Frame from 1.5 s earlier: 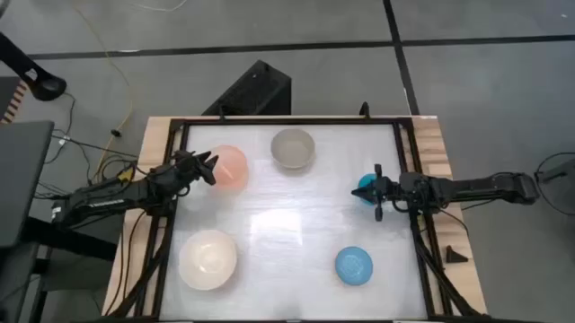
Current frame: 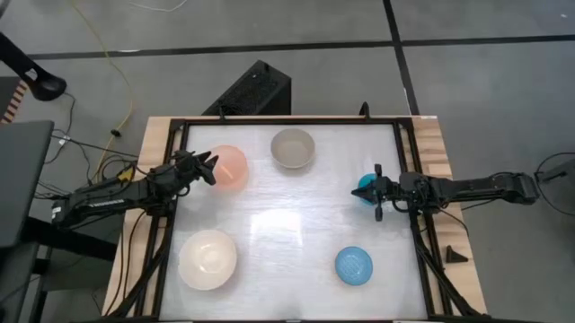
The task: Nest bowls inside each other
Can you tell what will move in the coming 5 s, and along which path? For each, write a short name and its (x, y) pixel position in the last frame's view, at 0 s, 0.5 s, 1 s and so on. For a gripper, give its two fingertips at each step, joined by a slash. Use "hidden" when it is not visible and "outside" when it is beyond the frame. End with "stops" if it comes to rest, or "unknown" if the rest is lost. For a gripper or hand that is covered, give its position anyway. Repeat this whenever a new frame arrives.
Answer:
pink bowl: (225, 168) (225, 168) (225, 168) (225, 168) (225, 168) (225, 168) (225, 168) (225, 168) (225, 168) (217, 199) (210, 231)
robot's left gripper: (212, 152)/(218, 156) (212, 152)/(218, 156) (212, 152)/(218, 156) (212, 152)/(218, 156) (213, 154)/(217, 153) (201, 145)/(207, 146) (195, 151)/(204, 154) (200, 151)/(209, 154) (205, 161)/(212, 165) (213, 165)/(213, 166) (202, 210)/(202, 210)
robot's right gripper: (351, 194)/(351, 191) (351, 194)/(351, 191) (351, 194)/(351, 191) (351, 194)/(351, 191) (351, 179)/(351, 177) (352, 175)/(352, 173) (347, 172)/(347, 171) (342, 183)/(342, 181) stops

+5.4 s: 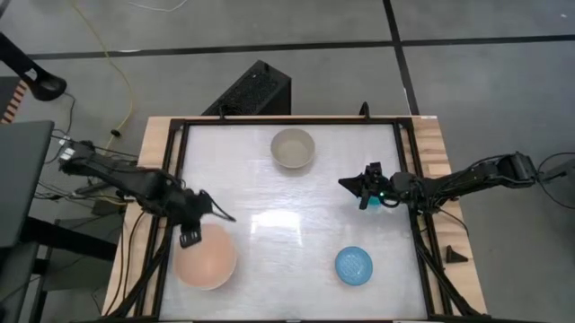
grey bowl: (293, 148) (293, 148) (293, 148) (293, 148) (293, 148) (295, 147) (296, 147) (296, 147) (293, 153) (285, 167) (259, 198)
robot's left gripper: (201, 232)/(201, 232) (204, 235)/(204, 235) (201, 236)/(201, 240) (207, 216)/(209, 224) (257, 146)/(261, 149) (273, 144)/(276, 145) (271, 135)/(274, 136) (273, 136)/(279, 139) (272, 152)/(279, 156) (271, 160)/(273, 160) (272, 165)/(272, 165)
robot's right gripper: (339, 181)/(340, 179) (339, 182)/(339, 180) (339, 182)/(339, 181) (339, 182)/(339, 181) (339, 182)/(339, 181) (339, 182)/(339, 181) (339, 182)/(339, 181) (339, 182)/(339, 181) (339, 188)/(339, 187) (339, 194)/(339, 193) (339, 196)/(340, 194)

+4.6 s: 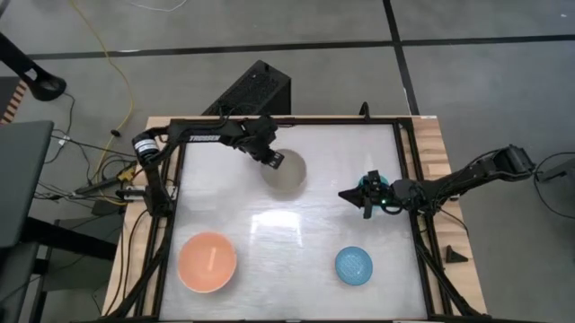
grey bowl: (284, 170) (253, 205) (223, 241) (206, 257) stops
robot's left gripper: (273, 160)/(273, 160) (261, 176)/(261, 176) (214, 227)/(214, 227) (203, 239)/(203, 239) (201, 237)/(201, 237) (199, 241)/(199, 241) (198, 239)/(198, 239) (198, 240)/(198, 240) (194, 242)/(196, 245) (188, 243)/(191, 247) (183, 245)/(187, 248)
robot's right gripper: (339, 194)/(339, 193) (339, 196)/(340, 195) (340, 203)/(339, 201) (336, 202)/(336, 200) (330, 213)/(330, 211) (329, 230)/(329, 228) (335, 243)/(335, 241) (337, 245)/(336, 243) (335, 242)/(334, 240) (331, 235)/(331, 232) (332, 235)/(331, 233)

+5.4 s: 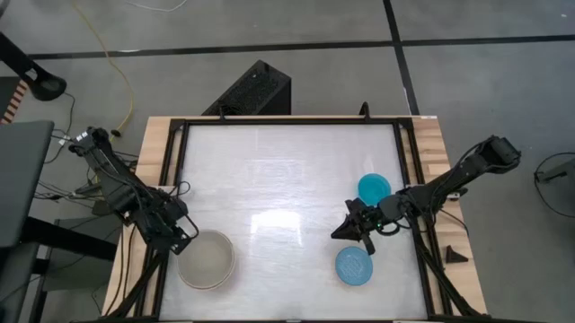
light blue bowl: (354, 266) (354, 266) (354, 266) (354, 266) (354, 266) (353, 266) (337, 257) (321, 248) (300, 243) (258, 249) (217, 255)
robot's left gripper: (178, 239)/(181, 242) (216, 233)/(219, 237) (296, 240)/(297, 245) (333, 244)/(335, 249) (345, 249)/(347, 253) (341, 249)/(343, 253) (335, 250)/(337, 254) (335, 248)/(335, 248) (290, 213)/(290, 214) (226, 205)/(226, 205) (204, 239)/(204, 239)
robot's right gripper: (332, 237)/(332, 235) (332, 237)/(332, 235) (343, 252)/(342, 250) (359, 256)/(358, 254) (365, 254)/(365, 252) (366, 254)/(366, 252) (365, 253)/(365, 251) (364, 252)/(364, 250) (356, 240)/(356, 238) (342, 223)/(342, 221) (337, 227)/(338, 225)

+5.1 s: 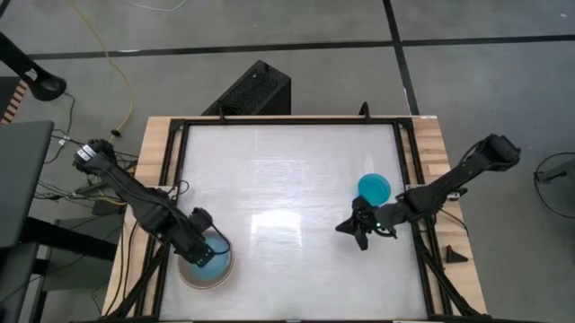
robot's left gripper: (202, 245)/(202, 245) (196, 247)/(196, 247) (198, 247)/(199, 248) (199, 249)/(201, 252) (194, 246)/(197, 250) (208, 234)/(211, 238) (304, 212)/(306, 216) (361, 186)/(361, 190) (364, 189)/(362, 193) (360, 190)/(357, 194) (348, 188)/(347, 192)
robot's right gripper: (337, 230)/(337, 228) (336, 236)/(336, 234) (335, 236)/(335, 234) (335, 237)/(335, 235) (335, 237)/(335, 235) (334, 237)/(334, 235) (343, 252)/(342, 250) (359, 267)/(359, 265) (366, 271)/(366, 269) (364, 270)/(365, 268) (360, 249)/(361, 247)

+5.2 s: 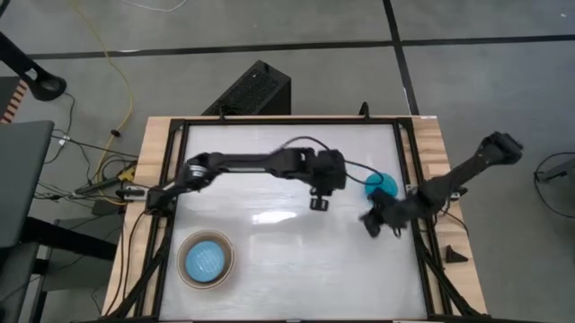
small teal bowl: (381, 188) (381, 188) (376, 189) (344, 193) (311, 200) (305, 201) (305, 201) (305, 201) (304, 202) (279, 207) (252, 212)
robot's left gripper: (336, 185)/(335, 189) (309, 184)/(309, 184) (289, 201)/(289, 201) (277, 213)/(277, 213) (279, 210)/(279, 210) (307, 221)/(307, 225) (302, 209)/(301, 223) (297, 205)/(294, 218) (296, 206)/(292, 216) (289, 214)/(288, 214) (233, 242)/(233, 242)
robot's right gripper: (359, 220)/(360, 219) (376, 183)/(378, 182) (374, 186)/(375, 185) (336, 196)/(337, 195) (322, 205)/(323, 204) (351, 217)/(352, 215) (368, 235)/(369, 234) (367, 234)/(368, 233) (365, 236)/(365, 234) (362, 232)/(363, 230) (352, 222)/(353, 221)

